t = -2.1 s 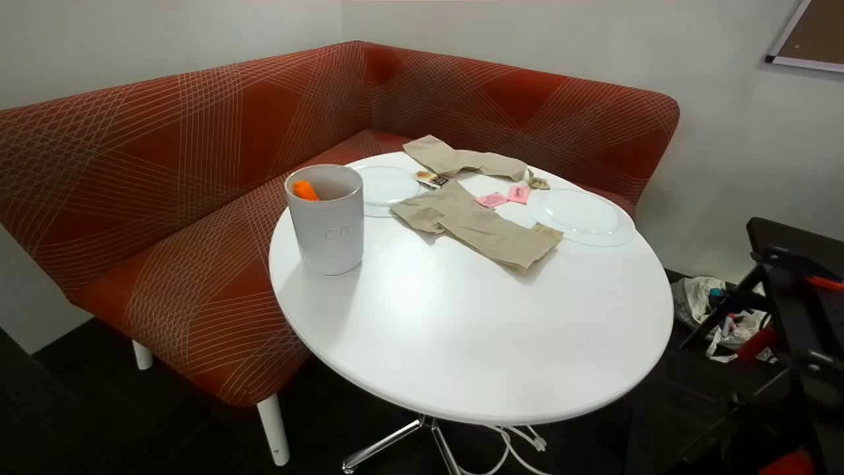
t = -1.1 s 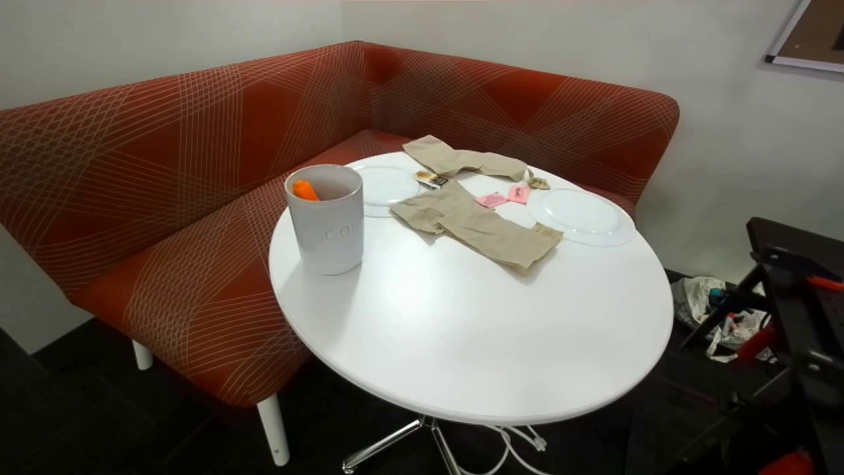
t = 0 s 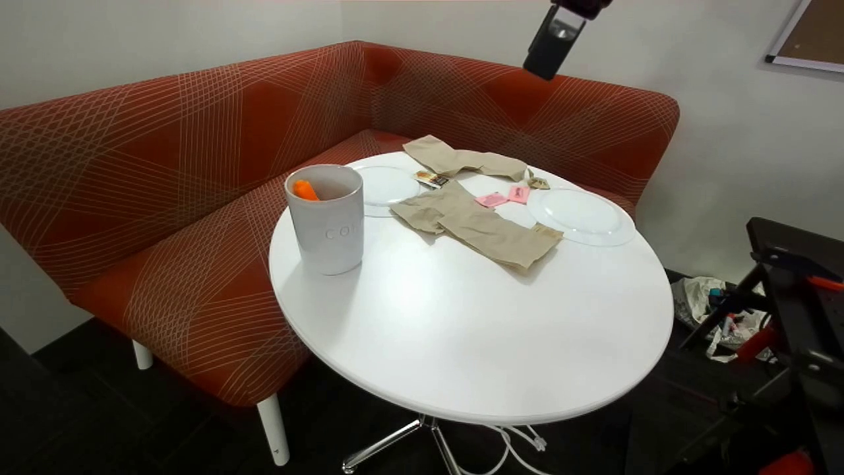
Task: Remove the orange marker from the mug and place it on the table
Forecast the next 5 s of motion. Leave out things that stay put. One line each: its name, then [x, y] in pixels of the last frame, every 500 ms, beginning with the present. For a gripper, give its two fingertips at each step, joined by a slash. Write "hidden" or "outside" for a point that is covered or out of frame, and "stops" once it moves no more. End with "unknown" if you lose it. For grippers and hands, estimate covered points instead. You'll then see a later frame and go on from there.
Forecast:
gripper: [533, 54]/[532, 71] [496, 70]/[488, 93] [479, 72]/[469, 100] [440, 91]/[421, 123] [396, 122]/[370, 159] [361, 148]/[333, 181] [326, 175]/[315, 187] [321, 177]/[308, 191] [320, 182]/[307, 197] [319, 193]/[306, 206] [314, 198]/[307, 206]

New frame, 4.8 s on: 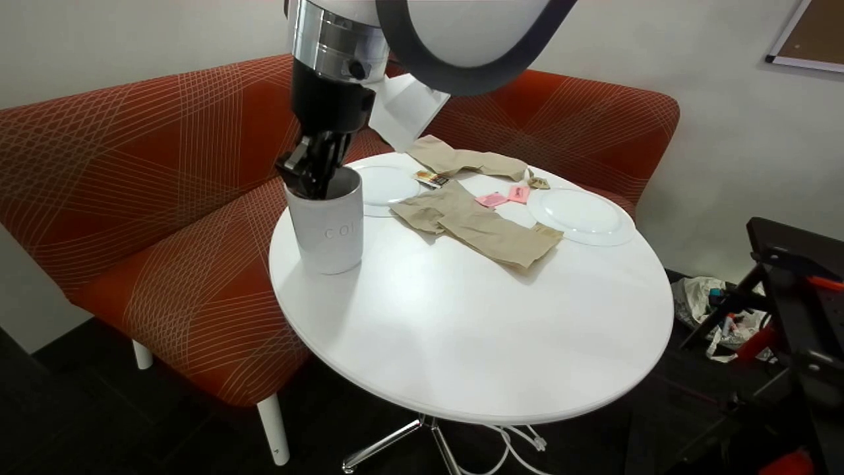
orange marker: [320, 219] [316, 209] [313, 158] [312, 86] [371, 68] [463, 112] [511, 189] [559, 265] [563, 301] [558, 306] [558, 306]
gripper: [315, 198]/[308, 206] [306, 189]/[298, 196] [275, 125]/[265, 131] [269, 29]/[257, 33] [346, 6]/[337, 11] [463, 88]/[459, 95] [535, 180]/[529, 188] [565, 253]/[556, 260] [555, 266]/[543, 273] [548, 236]/[508, 255] [558, 178]/[507, 194]

